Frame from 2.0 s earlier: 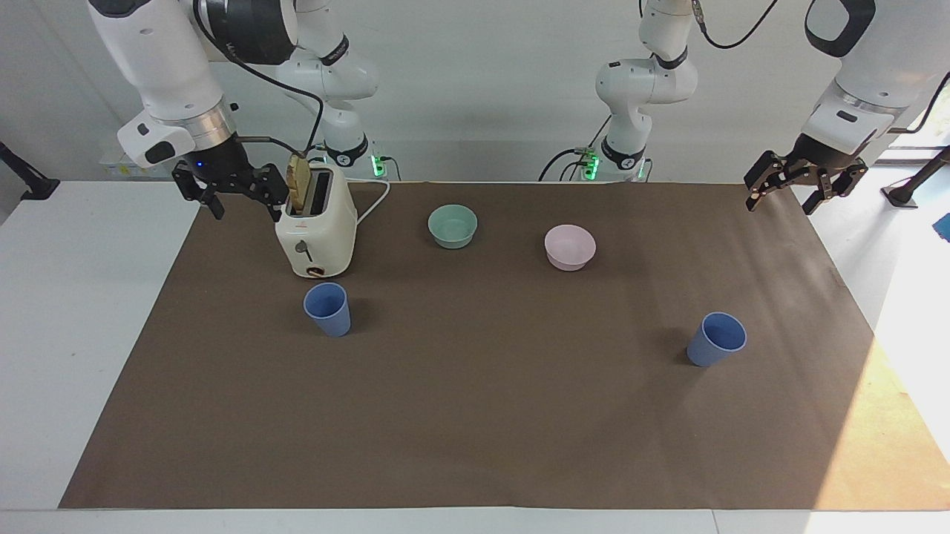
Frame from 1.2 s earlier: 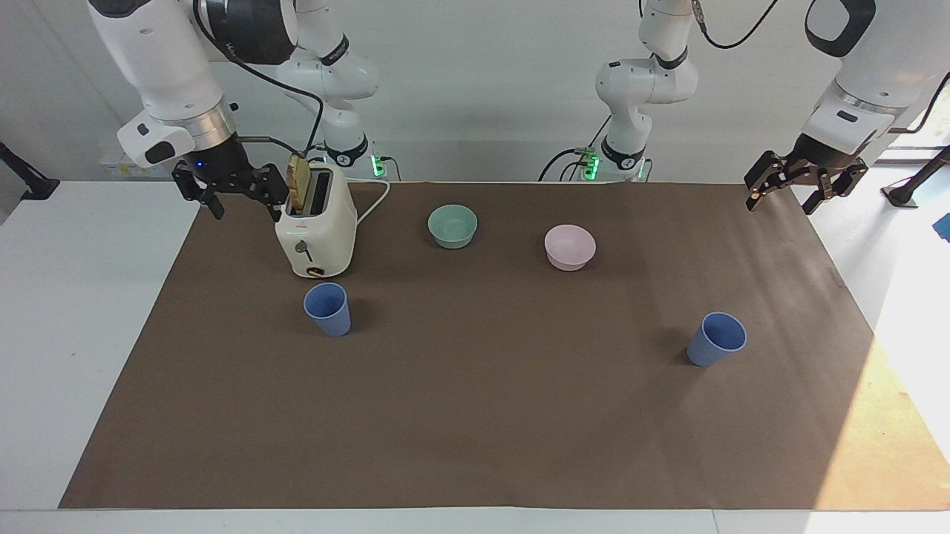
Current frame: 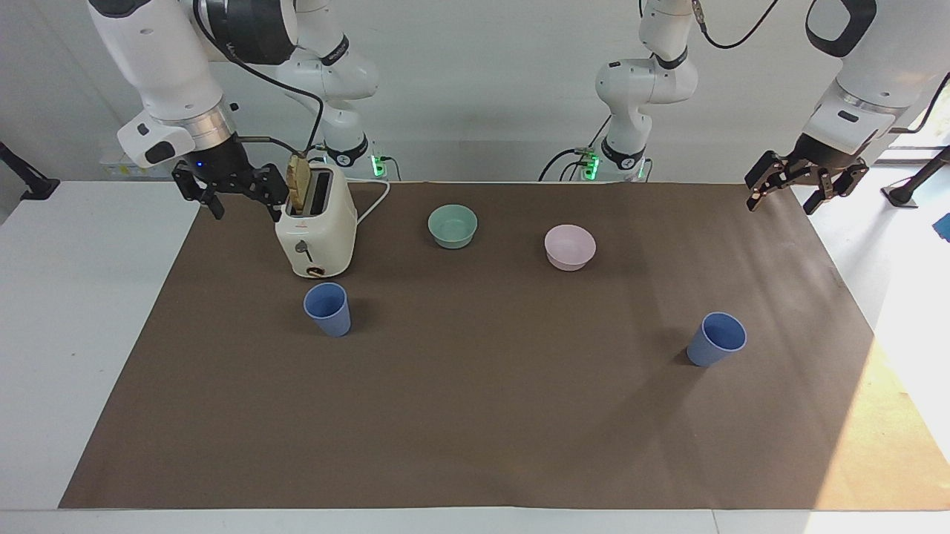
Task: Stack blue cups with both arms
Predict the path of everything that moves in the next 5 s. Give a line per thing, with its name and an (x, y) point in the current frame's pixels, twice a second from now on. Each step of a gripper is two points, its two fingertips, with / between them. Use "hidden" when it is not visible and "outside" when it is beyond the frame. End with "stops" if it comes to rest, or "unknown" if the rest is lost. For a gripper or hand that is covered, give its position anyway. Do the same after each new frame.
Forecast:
blue cup: (715, 338) (715, 338) (715, 338) (715, 338) (715, 338) (715, 338) (715, 338) (715, 338) (715, 338) (715, 338) (687, 330)
robot's left gripper: (755, 207)/(808, 209) (755, 207)/(808, 209) (754, 207)/(807, 209) (760, 213)/(813, 215) (759, 242)/(812, 244) (753, 267)/(804, 269) (735, 300)/(781, 302) (731, 333)/(775, 334) (730, 341)/(773, 342) (726, 338)/(740, 339) (713, 328)/(715, 328)

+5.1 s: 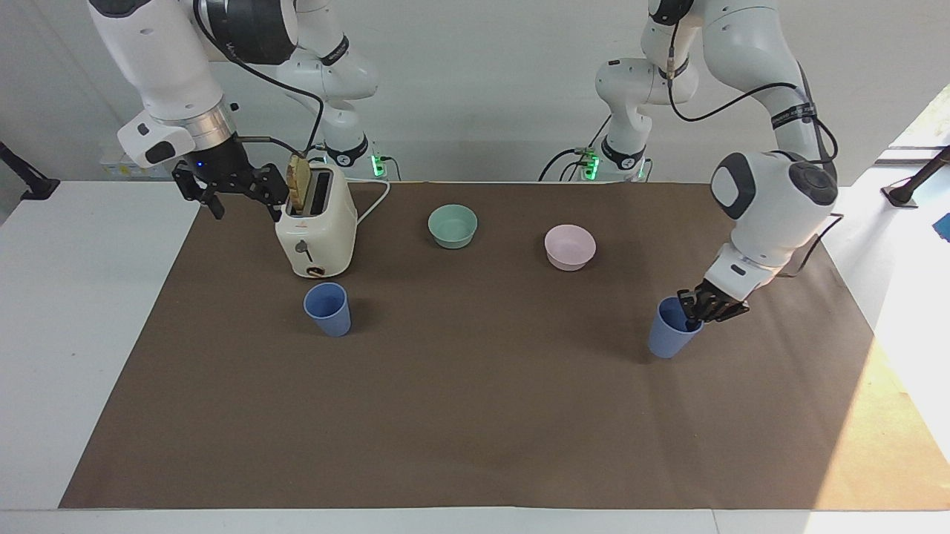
blue cup: (674, 326) (554, 323) (527, 318) (511, 314) stops
blue cup: (328, 309) (328, 309) (328, 309) (328, 309) (328, 309) (328, 309) (332, 305) (358, 279) (433, 250) (490, 254) (507, 267)
robot's left gripper: (684, 329)/(686, 330) (570, 325)/(571, 325) (526, 311)/(534, 312) (553, 311)/(595, 314) (666, 277)/(712, 282) (747, 244)/(798, 246) (769, 215)/(823, 217) (761, 213)/(814, 215) stops
robot's right gripper: (223, 215)/(276, 218) (223, 215)/(276, 218) (225, 217)/(278, 219) (251, 262)/(299, 263) (274, 299)/(318, 299) (288, 302)/(328, 302) (310, 305)/(315, 305) (326, 270)/(328, 270) (409, 236)/(411, 236) (484, 254)/(486, 254) (489, 266)/(491, 266)

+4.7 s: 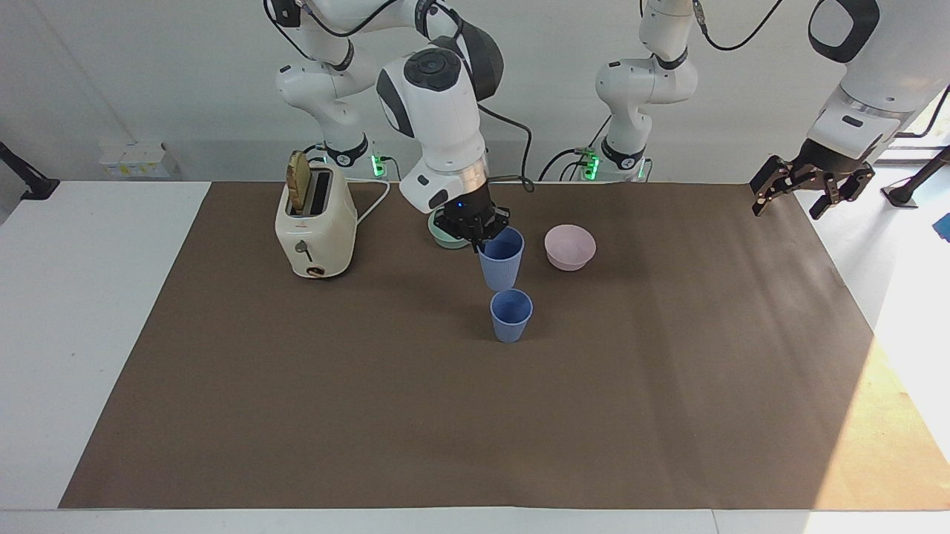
blue cup: (500, 258) (511, 272) (511, 280) (511, 290) (512, 303) stops
robot's right gripper: (491, 259)/(493, 259) (490, 270)/(492, 270) (492, 276)/(494, 276) (488, 282)/(490, 282) (490, 293)/(498, 294) (458, 290)/(499, 293) (335, 265)/(388, 264) (245, 242)/(300, 243) (251, 244)/(303, 246) (253, 249)/(304, 251) (257, 252)/(307, 254)

